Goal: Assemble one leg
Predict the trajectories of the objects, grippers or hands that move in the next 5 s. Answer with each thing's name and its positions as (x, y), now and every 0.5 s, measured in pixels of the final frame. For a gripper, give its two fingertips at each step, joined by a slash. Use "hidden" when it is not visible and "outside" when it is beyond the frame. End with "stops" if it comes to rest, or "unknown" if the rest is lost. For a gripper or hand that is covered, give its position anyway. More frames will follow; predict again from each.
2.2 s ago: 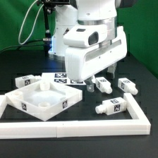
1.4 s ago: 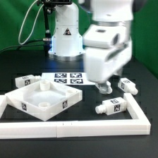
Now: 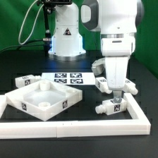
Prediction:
white table leg with tags: (112, 106) (112, 106) (111, 106) (110, 105) (110, 105) (101, 87) (93, 76) (89, 75) (84, 77) (76, 82) (75, 82)
gripper: (118, 101)/(119, 94) (119, 103)/(121, 92) (115, 108)/(117, 97) (111, 112)/(113, 101) (112, 109)/(112, 104) (94, 80)/(97, 77) (95, 79)/(98, 77) (85, 78)/(90, 76) (82, 80)/(87, 78) (72, 85)/(77, 83) (70, 86)/(79, 81)

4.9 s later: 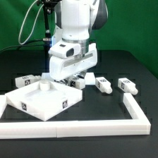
white square tabletop: (44, 99) (44, 99) (44, 99) (44, 99) (44, 99) (44, 99) (44, 99) (44, 99) (46, 99) (51, 100) (57, 101)
gripper: (70, 86)/(79, 82) (63, 75)/(77, 69) (62, 76)/(76, 69) (51, 79)/(67, 72) (51, 79)/(66, 72) (40, 82)/(56, 74) (30, 90)/(45, 82) (24, 96)/(38, 87) (19, 111)/(35, 99) (23, 108)/(31, 103) (27, 106)/(29, 105)

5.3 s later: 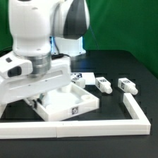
white square tabletop: (60, 101) (90, 105) (90, 105) (100, 108) (101, 108) (102, 108) stops
gripper: (35, 106)/(37, 105) (59, 109)/(61, 109) (60, 110)/(62, 110) (67, 110)/(69, 110) (71, 110)/(73, 110) (66, 105)/(76, 105) (58, 86)/(82, 86) (59, 86)/(83, 86) (79, 72)/(101, 71) (77, 76)/(94, 71) (75, 74)/(90, 68)

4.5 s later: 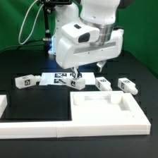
white table leg with tags: (75, 82) (75, 82) (75, 82) (75, 82) (75, 82) (75, 82) (75, 82) (75, 82) (79, 72) (82, 69) (104, 63)
gripper: (77, 76)/(94, 71) (75, 74)/(90, 68) (71, 67)/(86, 63) (72, 67)/(86, 63) (72, 72)/(87, 68) (71, 77)/(86, 73) (71, 83)/(86, 78) (75, 82)/(82, 80) (80, 70)/(87, 68) (80, 67)/(88, 65) (98, 58)/(108, 56)

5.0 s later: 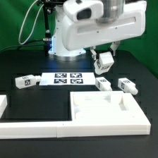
white table leg with tags: (104, 63) (101, 67) (103, 72) (115, 82) (133, 88) (128, 91) (128, 94) (128, 97) (128, 99) (127, 101) (125, 100)
gripper: (98, 58)/(108, 56) (95, 60)/(106, 58) (98, 63)/(109, 62) (108, 72)/(118, 72) (126, 77)/(137, 76) (121, 80)/(132, 79) (121, 84)/(132, 83) (123, 87)/(134, 86) (123, 92)/(133, 91) (121, 93)/(132, 92) (110, 93)/(134, 90)

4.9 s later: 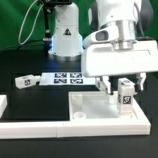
white table leg with tags: (125, 100) (125, 100) (126, 100) (127, 101) (128, 101) stops
gripper: (114, 94)/(136, 92) (108, 93)/(133, 90) (114, 94)/(140, 92) (121, 93)/(133, 93) (122, 93)/(134, 95) (126, 93)/(133, 96) (123, 91)/(136, 99) (117, 93)/(143, 95) (115, 97)/(141, 94) (123, 96)/(135, 96) (122, 95)/(133, 97)

